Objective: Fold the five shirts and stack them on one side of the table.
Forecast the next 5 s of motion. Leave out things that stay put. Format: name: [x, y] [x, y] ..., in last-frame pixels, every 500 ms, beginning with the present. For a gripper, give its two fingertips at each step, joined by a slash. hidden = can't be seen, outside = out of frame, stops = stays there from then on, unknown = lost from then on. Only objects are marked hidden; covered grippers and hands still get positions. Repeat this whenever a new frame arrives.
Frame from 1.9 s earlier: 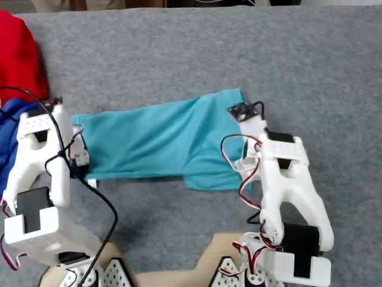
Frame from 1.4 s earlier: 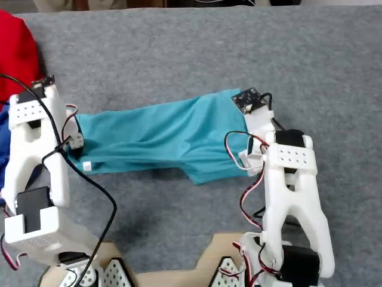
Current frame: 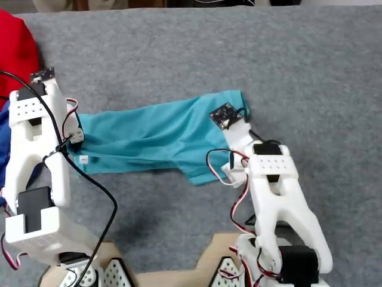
teal T-shirt: [169, 139] [167, 137] [165, 135] [163, 133] [165, 119] [166, 112] [168, 127] [167, 131] [167, 133] stops
left gripper: [73, 151]/[77, 150] [71, 134]/[75, 133] [69, 117]/[73, 115] [67, 100]/[72, 98] [72, 89]/[76, 87] [76, 88]/[80, 86] [76, 122]/[80, 121] [76, 140]/[80, 139] [78, 154]/[82, 153] [82, 161]/[86, 160] [81, 163]/[85, 162]
right gripper: [239, 179]/[243, 176] [243, 158]/[247, 156] [247, 138]/[250, 136] [251, 118]/[254, 115] [249, 74]/[253, 72] [248, 46]/[252, 44] [247, 81]/[250, 79] [247, 113]/[251, 111] [247, 147]/[251, 145] [247, 170]/[250, 168] [246, 173]/[249, 171]

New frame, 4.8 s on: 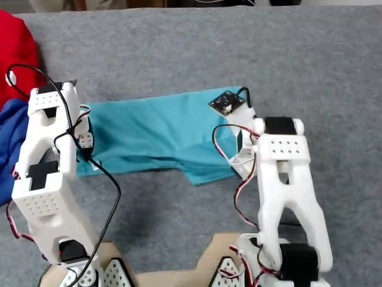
left gripper: [82, 161]/[87, 160] [79, 166]/[83, 165] [76, 171]/[80, 170] [76, 171]/[86, 169] [77, 172]/[92, 169] [72, 167]/[92, 163] [72, 156]/[90, 152] [77, 155]/[94, 150] [81, 154]/[97, 150] [83, 150]/[99, 146] [88, 142]/[104, 139]
right gripper: [246, 172]/[249, 170] [246, 175]/[249, 173] [246, 178]/[249, 175] [246, 176]/[253, 171] [247, 174]/[256, 167] [247, 164]/[259, 155] [226, 126]/[239, 118] [224, 112]/[236, 104] [226, 105]/[237, 96] [226, 97]/[237, 87] [230, 90]/[240, 80]

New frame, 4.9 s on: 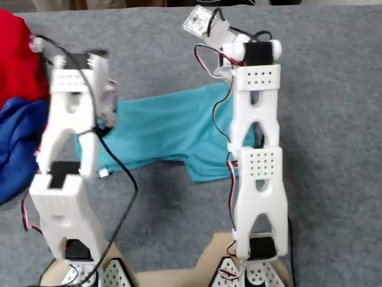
left gripper: [88, 140]/[104, 136] [88, 153]/[105, 150] [88, 165]/[105, 163] [77, 171]/[93, 168] [74, 173]/[90, 170] [78, 175]/[94, 172] [78, 173]/[94, 170] [74, 173]/[90, 169] [71, 173]/[87, 170] stops
right gripper: [229, 84]/[240, 74] [232, 116]/[241, 103] [235, 148]/[242, 133] [227, 179]/[231, 162] [216, 188]/[218, 171] [215, 189]/[215, 171] [216, 188]/[216, 171] [218, 187]/[218, 177] [220, 183]/[220, 178] [220, 166]/[220, 162] [219, 138]/[219, 134]

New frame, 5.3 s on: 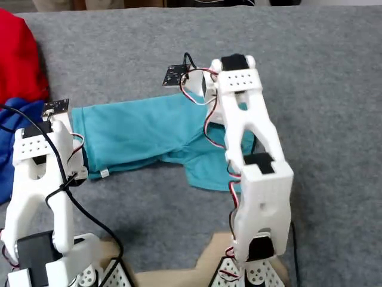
teal T-shirt: [171, 135] [171, 135] [171, 135] [171, 135] [171, 135] [171, 137] [169, 136] [165, 133] stops
right gripper: [218, 122]/[218, 118] [217, 115]/[217, 105] [221, 139]/[220, 124] [221, 171]/[220, 154] [220, 197]/[219, 180] [221, 192]/[221, 187] [220, 176]/[220, 172] [218, 140]/[218, 136] [216, 123]/[216, 119] [214, 121]/[214, 111] [210, 140]/[208, 125]

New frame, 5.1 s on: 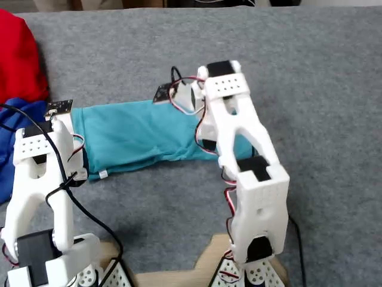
left gripper: [71, 175]/[87, 172] [72, 179]/[88, 176] [72, 180]/[88, 176] [70, 153]/[90, 149] [64, 146]/[84, 140] [74, 150]/[94, 144] [79, 151]/[98, 145] [90, 151]/[99, 148] [92, 146]/[99, 145] [93, 141]/[98, 140] [76, 143]/[81, 141]
right gripper: [208, 146]/[206, 130] [193, 142]/[190, 127] [192, 129]/[189, 115] [222, 112]/[227, 98] [232, 116]/[239, 103] [233, 118]/[240, 105] [233, 118]/[240, 105] [233, 118]/[240, 105] [235, 118]/[242, 104] [237, 117]/[244, 104] [242, 117]/[248, 104]

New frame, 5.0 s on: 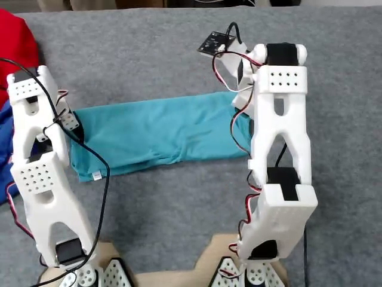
teal T-shirt: [161, 132] [161, 132] [162, 133] [167, 132] [181, 130] [195, 127] [204, 126] [207, 126] [210, 126] [214, 126] [216, 127]
left gripper: [76, 143]/[81, 141] [83, 148]/[88, 146] [85, 149]/[90, 147] [95, 139]/[100, 138] [130, 132]/[134, 132] [171, 123]/[176, 124] [199, 120]/[204, 121] [220, 121]/[224, 123] [234, 124]/[239, 126] [244, 128]/[251, 131] [244, 123]/[257, 129]
right gripper: [242, 117]/[248, 104] [233, 114]/[240, 100] [235, 116]/[243, 103] [239, 117]/[247, 104] [271, 114]/[282, 104] [279, 123]/[294, 119] [299, 127]/[314, 127] [301, 125]/[316, 125] stops

